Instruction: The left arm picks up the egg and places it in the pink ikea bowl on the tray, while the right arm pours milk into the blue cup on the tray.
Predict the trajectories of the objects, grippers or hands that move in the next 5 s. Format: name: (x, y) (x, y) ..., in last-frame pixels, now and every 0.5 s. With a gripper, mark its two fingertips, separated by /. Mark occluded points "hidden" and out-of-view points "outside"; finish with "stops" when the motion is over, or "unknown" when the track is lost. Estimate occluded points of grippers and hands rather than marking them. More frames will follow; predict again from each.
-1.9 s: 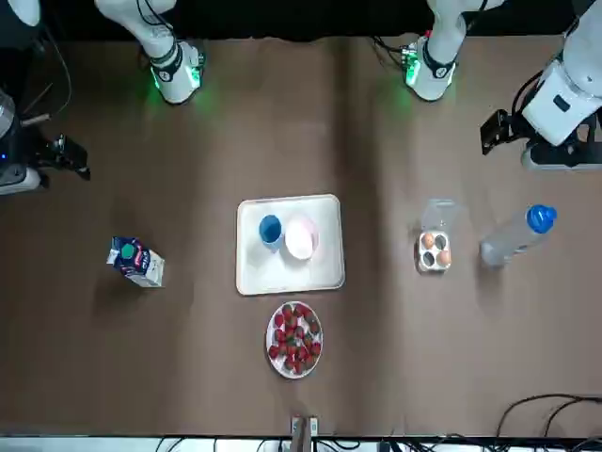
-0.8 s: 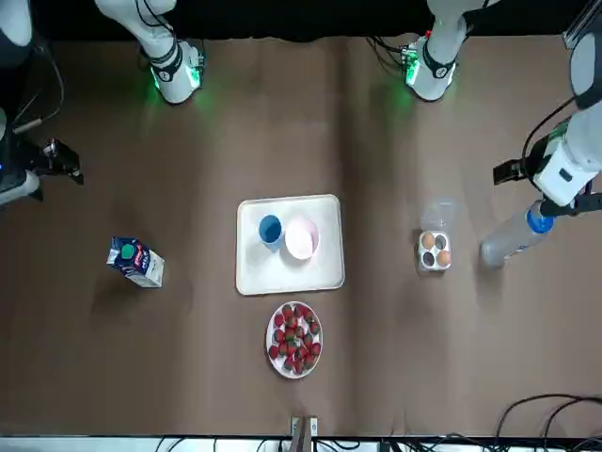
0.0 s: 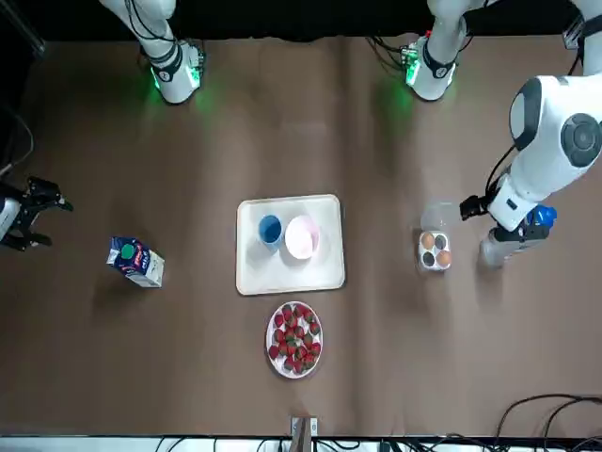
brown egg: (443, 257) (443, 257) (443, 257) (443, 257) (443, 258) (445, 264) (446, 267) stops
egg box with clear lid: (435, 239) (435, 239) (435, 239) (435, 239) (435, 239) (433, 253) (432, 261) stops
left gripper: (71, 208)/(50, 243) (83, 218)/(69, 256) (95, 227)/(85, 266) (106, 234)/(97, 274) (115, 238)/(109, 277) (121, 239)/(116, 278) (127, 240)/(123, 278) (132, 241)/(127, 279) stops
right gripper: (464, 218)/(493, 230) (447, 243)/(475, 253) (436, 258)/(463, 267) (434, 255)/(459, 266) (432, 255)/(456, 265) (430, 257)/(455, 266) (431, 258)/(454, 267) (431, 260)/(455, 270) stops

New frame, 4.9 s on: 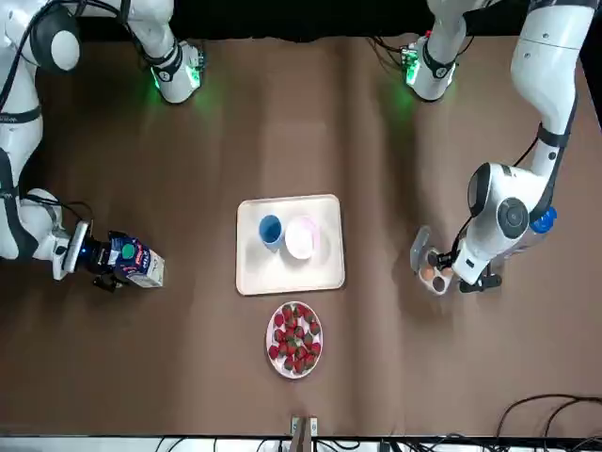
blue and white milk carton: (136, 262) (136, 262) (137, 262) (137, 263) (137, 263) (137, 264) (135, 264) (132, 262) (140, 258) (160, 253) (180, 249)
brown egg: (447, 270) (447, 270) (449, 273) (452, 275) (447, 263) (404, 239) (340, 223) (309, 224) hidden hidden (306, 229)
left gripper: (135, 242)/(130, 282) (136, 243)/(131, 282) (137, 243)/(132, 281) (137, 243)/(133, 281) (137, 243)/(134, 281) (137, 243)/(134, 281) (133, 243)/(130, 282) (128, 242)/(124, 282) (134, 239)/(130, 279) (152, 237)/(150, 274) (171, 234)/(170, 269)
right gripper: (434, 263)/(456, 274) (438, 267)/(455, 275) (441, 270)/(458, 277) (444, 272)/(460, 279) (438, 260)/(455, 268) (394, 236)/(412, 244) (331, 219)/(349, 227) (298, 224)/(315, 232) (304, 232)/(323, 240) (328, 241)/(351, 250) (352, 250)/(378, 260)

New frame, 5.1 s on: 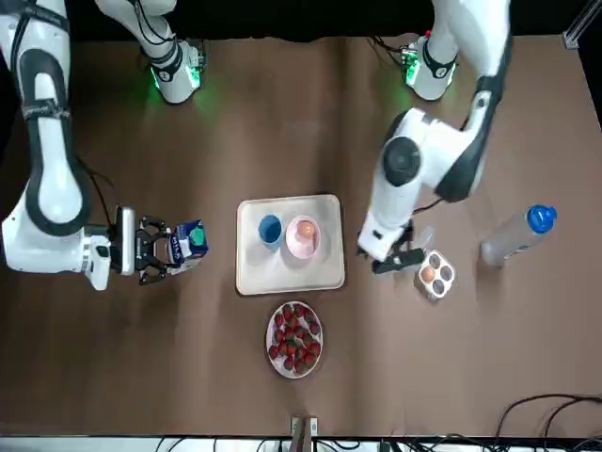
blue and white milk carton: (185, 248) (201, 238) (214, 230) (225, 229) (228, 230) (227, 230) (227, 230) (227, 228) (227, 227) (226, 227) (221, 230)
left gripper: (176, 234)/(175, 267) (197, 224)/(195, 255) (213, 216)/(212, 245) (223, 214)/(222, 244) (227, 214)/(226, 245) (227, 214)/(226, 245) (228, 213)/(226, 245) (228, 212)/(227, 243) (227, 211)/(227, 242) (227, 211)/(226, 242) (222, 214)/(221, 245)
right gripper: (358, 252)/(386, 263) (408, 232)/(439, 244) (447, 225)/(480, 236) (474, 199)/(511, 210) (484, 190)/(522, 199) (482, 187)/(520, 197) stops

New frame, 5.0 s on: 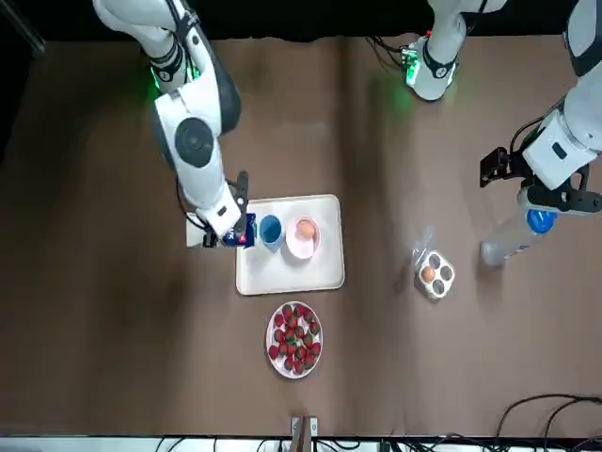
blue and white milk carton: (221, 230) (203, 243) (169, 252) (146, 252) (140, 253) (133, 254) (130, 255) (129, 257) (131, 257) (135, 257) (139, 253)
left gripper: (222, 214)/(221, 245) (201, 227)/(197, 257) (163, 235)/(158, 266) (140, 235)/(135, 267) (134, 235)/(128, 269) (128, 236)/(122, 271) (126, 237)/(119, 273) (126, 239)/(119, 274) (128, 239)/(121, 274) (133, 239)/(126, 274) (136, 235)/(132, 274)

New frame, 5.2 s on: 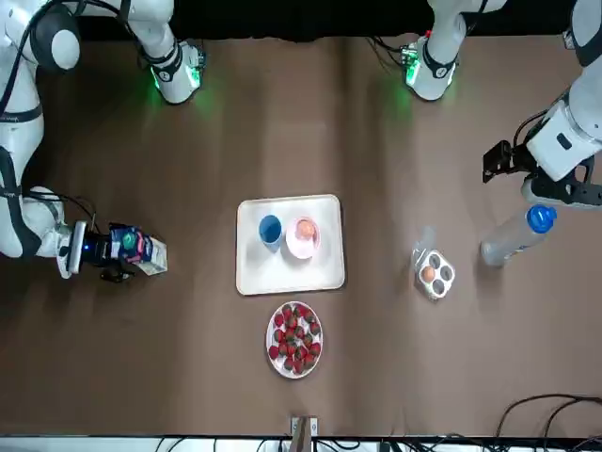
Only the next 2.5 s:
left gripper: (136, 231)/(134, 274) (130, 228)/(127, 274) (121, 230)/(118, 274) (108, 234)/(103, 273) (88, 230)/(80, 268) (74, 224)/(63, 261)

